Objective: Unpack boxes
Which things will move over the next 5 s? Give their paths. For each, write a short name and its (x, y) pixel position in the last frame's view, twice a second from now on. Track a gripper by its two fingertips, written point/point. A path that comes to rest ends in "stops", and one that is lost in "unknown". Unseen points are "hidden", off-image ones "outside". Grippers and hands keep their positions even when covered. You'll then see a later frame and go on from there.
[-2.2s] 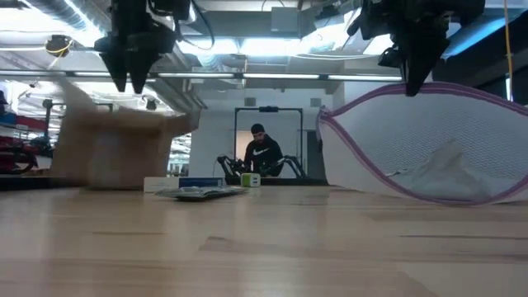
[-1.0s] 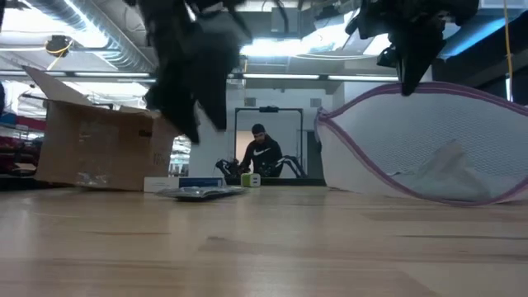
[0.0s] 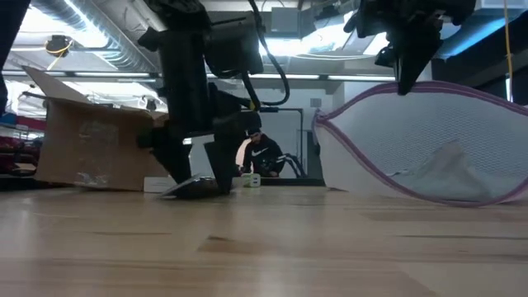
flat shiny plastic packet: (200, 187) (210, 179) (227, 140) (271, 90) (382, 88) (390, 98) (383, 118) (369, 134) (366, 154) (364, 174) (358, 178)
robot's left gripper: (192, 192)/(226, 192) (203, 190)/(216, 191) (232, 149)/(234, 148) (262, 95)/(264, 91) (391, 85)/(394, 80) (426, 93)/(427, 88) (391, 120)/(392, 115) (380, 134)/(389, 106) (389, 159)/(411, 117) (371, 178)/(394, 143) (376, 159)/(400, 128)

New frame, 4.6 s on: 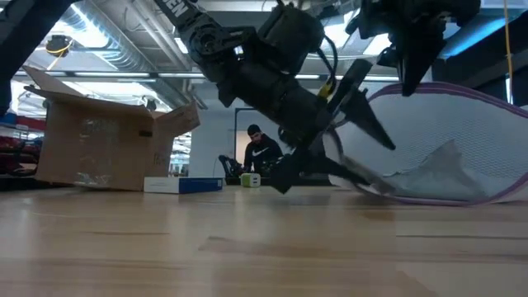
flat shiny plastic packet: (364, 175) (356, 178) (393, 174) (413, 181) (418, 182) (419, 182) (419, 182) (419, 183) (415, 183) (403, 183) (392, 183)
crumpled white pouch: (437, 173) (432, 173) (434, 173) (435, 173) (437, 173) (437, 173) (437, 173) (437, 173) (436, 173) (430, 173) (425, 173)
robot's left gripper: (371, 177)/(393, 144) (345, 185)/(374, 162) (379, 150)/(403, 121) (402, 115)/(420, 84) (446, 108)/(469, 75) (498, 98)/outside (513, 124)/(514, 124) (481, 195)/(481, 195) (474, 161)/(474, 161) (473, 166)/(473, 166) (432, 190)/(432, 190)

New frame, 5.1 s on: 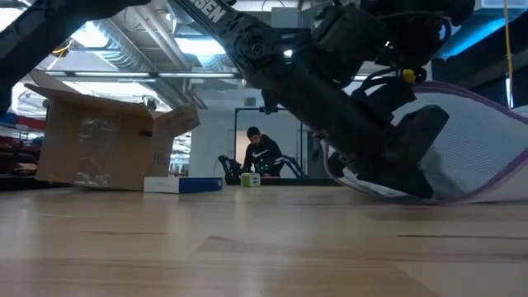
white mesh bag with pink zipper: (428, 146) (424, 147) (425, 148) (423, 147) (419, 146) stops
small green and white box: (251, 180) (251, 180) (251, 180) (251, 180) (251, 180) (251, 180) (251, 180) (251, 180) (254, 166) (259, 104) (262, 54)
crumpled white pouch: (424, 173) (408, 174) (406, 174) (407, 174) stops
robot's left gripper: (427, 189)/(427, 189) (398, 191)/(398, 191) (395, 188)/(395, 188) (377, 149)/(377, 149) (261, 133)/(262, 133) (238, 144)/(251, 147) (244, 172)/(260, 175) (246, 179)/(259, 181) (257, 167)/(265, 168) (255, 99)/(262, 96) (260, 13)/(266, 15)
robot's right gripper: (401, 95)/(401, 95) (401, 95)/(401, 95) (400, 95)/(400, 95) (396, 95)/(396, 95) (383, 92)/(383, 92) (382, 92)/(382, 92) (384, 92)/(384, 92) (382, 92)/(382, 92) (382, 92)/(382, 92) (386, 93)/(386, 93) (391, 95)/(391, 95)

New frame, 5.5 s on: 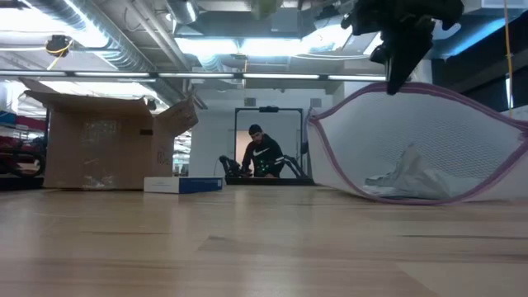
flat shiny plastic packet: (391, 188) (390, 189) (389, 190) (378, 191) (378, 191) (378, 191) (378, 191) (375, 190) stops
small green and white box: (265, 4) (377, 87) (397, 153) (395, 185) (401, 186) (401, 186) (402, 186) (400, 185) (399, 185) (399, 185) (409, 181)
robot's left gripper: outside (359, 90)/(381, 66) (385, 138)/(415, 130) (380, 155)/(424, 142) (414, 156)/(475, 146) (418, 150)/(418, 150) (432, 164)/(432, 164) (397, 190)/(397, 190) (401, 178)/(401, 178) (405, 160)/(405, 160) (414, 160)/(414, 160)
robot's right gripper: (390, 95)/(390, 95) (376, 100)/(376, 100) (377, 115)/(377, 115) (378, 115)/(378, 115) (377, 115)/(377, 115) (376, 115)/(376, 115) (375, 114)/(375, 114) (374, 115)/(374, 115) (374, 114)/(374, 114) stops

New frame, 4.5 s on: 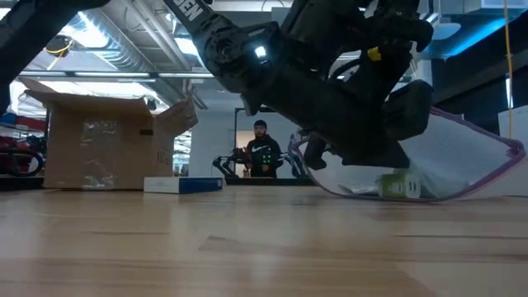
small green and white box: (399, 185) (409, 181) (429, 185) (437, 186) (437, 186) (437, 186) (437, 186) (434, 186) (429, 186) (424, 185) (420, 185)
robot's left gripper: (405, 160)/(405, 160) (414, 160)/(414, 160) (402, 163)/(409, 163) (392, 152)/(431, 144) (404, 157)/(437, 153) (413, 179)/(448, 177) (429, 176)/(449, 172) (427, 179)/(451, 176) (428, 182)/(444, 179) (421, 178)/(437, 178) (415, 171)/(431, 171)
robot's right gripper: (371, 114)/(371, 114) (370, 113)/(370, 113) (367, 112)/(367, 113) (363, 111)/(363, 112) (361, 111)/(361, 111) (359, 110)/(359, 110) stops

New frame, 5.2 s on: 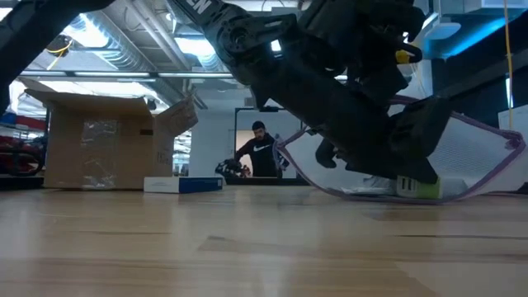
white mesh bag with pink zipper: (408, 151) (407, 151) (398, 152) (388, 153) stops
flat shiny plastic packet: (370, 189) (370, 189) (359, 190) (348, 191) stops
small green and white box: (418, 185) (404, 179) (372, 162) (349, 166) (351, 175) (364, 181) (370, 181) stops
crumpled white pouch: (407, 175) (406, 175) (391, 176) (381, 176) (382, 176) (387, 174) stops
robot's left gripper: (415, 174)/(432, 174) (402, 167)/(418, 165) (373, 143)/(388, 136) (343, 157)/(356, 151) (327, 173)/(362, 154) (361, 165)/(402, 135) (345, 118)/(396, 91) (200, 139)/(238, 138) (139, 118)/(183, 85) (99, 126)/(138, 81) (146, 142)/(175, 90)
robot's right gripper: (357, 107)/(357, 107) (355, 106)/(354, 106) (347, 102)/(347, 103) stops

